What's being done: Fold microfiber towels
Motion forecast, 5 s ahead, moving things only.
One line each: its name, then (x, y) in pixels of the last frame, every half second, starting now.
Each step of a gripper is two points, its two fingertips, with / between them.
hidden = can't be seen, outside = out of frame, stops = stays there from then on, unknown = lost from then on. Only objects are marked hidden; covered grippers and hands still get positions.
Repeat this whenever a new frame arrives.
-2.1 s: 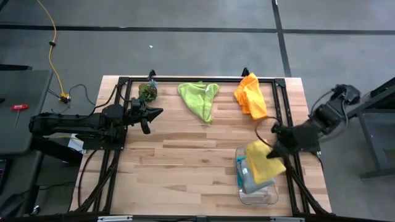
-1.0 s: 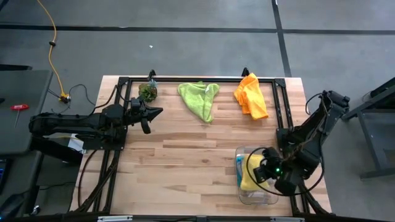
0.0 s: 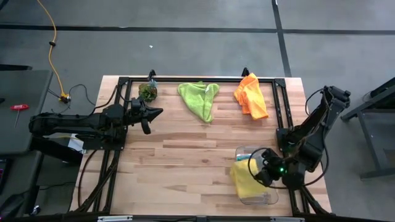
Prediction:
yellow microfiber towel: (249, 178) (251, 176) (254, 173) stops
robot's left gripper: (163, 110)/(163, 110) (163, 110)/(163, 110) (163, 110)/(163, 110) (163, 111)/(163, 111) (164, 111)/(164, 111) (164, 109)/(164, 109) (172, 101)/(172, 101) (171, 99)/(171, 99) stops
robot's right gripper: (254, 178)/(254, 178) (262, 174)/(262, 174) (263, 169)/(263, 169) (265, 168)/(272, 166) (264, 160)/(271, 157) (232, 131)/(234, 129) (220, 101)/(223, 95) (221, 95)/(225, 88) (220, 95)/(224, 89) (206, 107)/(214, 103) (200, 102)/(200, 101)

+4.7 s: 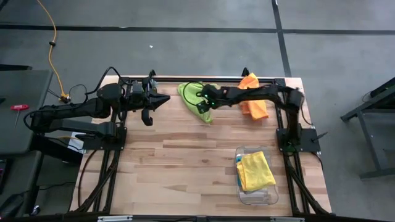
green microfiber towel: (199, 100) (197, 101) (193, 115) (188, 129) (184, 144) (184, 144) (184, 144) (184, 142) (184, 137) (186, 126) (192, 126)
robot's left gripper: (170, 97)/(170, 97) (171, 98)/(171, 98) (171, 98)/(171, 98) (166, 104)/(166, 104) (170, 111)/(171, 115) (171, 117)/(172, 123) (170, 119)/(172, 124) (171, 121)/(171, 122) (177, 108)/(177, 108) (181, 107)/(181, 107) (182, 108)/(182, 108)
robot's right gripper: (203, 107)/(210, 104) (198, 108)/(198, 108) (188, 147)/(188, 147) (207, 118)/(207, 118) (222, 115)/(222, 115) (222, 118)/(222, 118) (223, 116)/(223, 116) (223, 115)/(223, 115) (223, 113)/(223, 113) (219, 112)/(219, 112) (214, 118)/(214, 117)

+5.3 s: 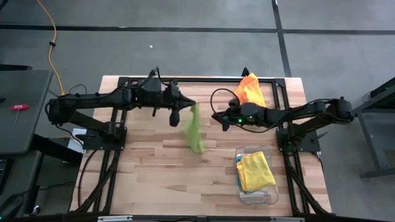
green microfiber towel: (194, 129) (202, 140) (202, 140) (202, 138) (202, 135) (202, 135) (202, 135) (202, 134) (202, 134) (198, 112) (193, 90)
robot's left gripper: (196, 103)/(196, 103) (189, 127)/(189, 127) (192, 126)/(192, 126) (191, 124)/(191, 124) (184, 120)/(184, 120) (183, 118)/(183, 118) (184, 117)/(184, 117) (184, 117)/(184, 117) (184, 117)/(184, 117) (185, 109)/(185, 109) (178, 71)/(178, 71)
robot's right gripper: (212, 116)/(213, 114) (212, 118)/(214, 117) (203, 123)/(205, 121) (210, 121)/(210, 121) (224, 115)/(224, 115) (220, 109)/(220, 109) (213, 110)/(218, 107) (214, 115)/(220, 112) (216, 115)/(219, 113) (217, 109)/(217, 109) (217, 85)/(217, 85)

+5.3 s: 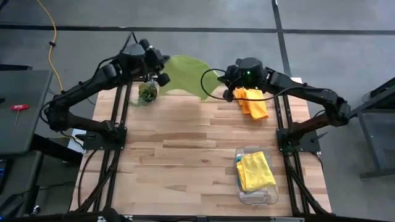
green microfiber towel: (191, 76) (196, 91) (201, 105) (202, 98) (200, 91) (199, 112) (199, 123) (198, 123) (198, 120) stops
robot's left gripper: (170, 58)/(170, 58) (182, 97)/(182, 97) (181, 112)/(181, 112) (182, 75)/(182, 75) (181, 75)/(181, 75) (181, 124)/(181, 124) (174, 133)/(174, 133) (172, 124)/(172, 124) (171, 116)/(171, 116) (172, 110)/(172, 110) (170, 106)/(171, 107)
robot's right gripper: (217, 80)/(217, 80) (219, 103)/(219, 103) (219, 116)/(219, 116) (227, 89)/(227, 89) (227, 81)/(227, 81) (224, 121)/(224, 121) (226, 131)/(226, 131) (223, 128)/(223, 128) (223, 114)/(223, 114) (224, 109)/(224, 109) (223, 108)/(223, 107)

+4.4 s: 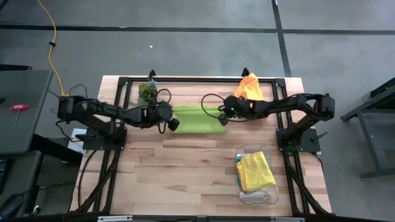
green microfiber towel: (199, 119) (199, 118) (199, 118) (199, 118) (199, 118) (199, 118) (199, 118) (199, 118) (200, 118) (209, 119) (220, 121)
robot's left gripper: (173, 111)/(173, 111) (170, 106)/(171, 107) (171, 102)/(174, 106) (179, 103)/(181, 108) (183, 104)/(183, 109) (178, 110)/(177, 114) (179, 112)/(179, 116) stops
robot's right gripper: (224, 109)/(224, 109) (223, 108)/(223, 108) (220, 105)/(226, 101) (223, 116)/(232, 115) (221, 119)/(230, 120) (221, 118)/(230, 119) (218, 122)/(227, 124) (217, 125)/(225, 125) (222, 121)/(223, 121) (232, 120)/(233, 120) (243, 114)/(243, 114)

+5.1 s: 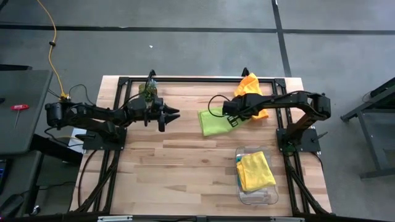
robot's left gripper: (180, 112)/(180, 116) (179, 110)/(180, 114) (179, 116)/(180, 120) (179, 117)/(180, 121) (179, 117)/(180, 121) (179, 117)/(180, 121) (179, 116)/(180, 120) (192, 119)/(192, 125) (212, 119)/(209, 125) stops
robot's right gripper: (244, 114)/(244, 114) (231, 119)/(231, 119) (225, 120)/(225, 120) (224, 122)/(224, 122) (222, 122)/(222, 122) (212, 125)/(217, 123) (217, 124)/(225, 120) (221, 122)/(227, 116) (232, 115)/(238, 109) (232, 113)/(239, 107) (229, 113)/(236, 107)

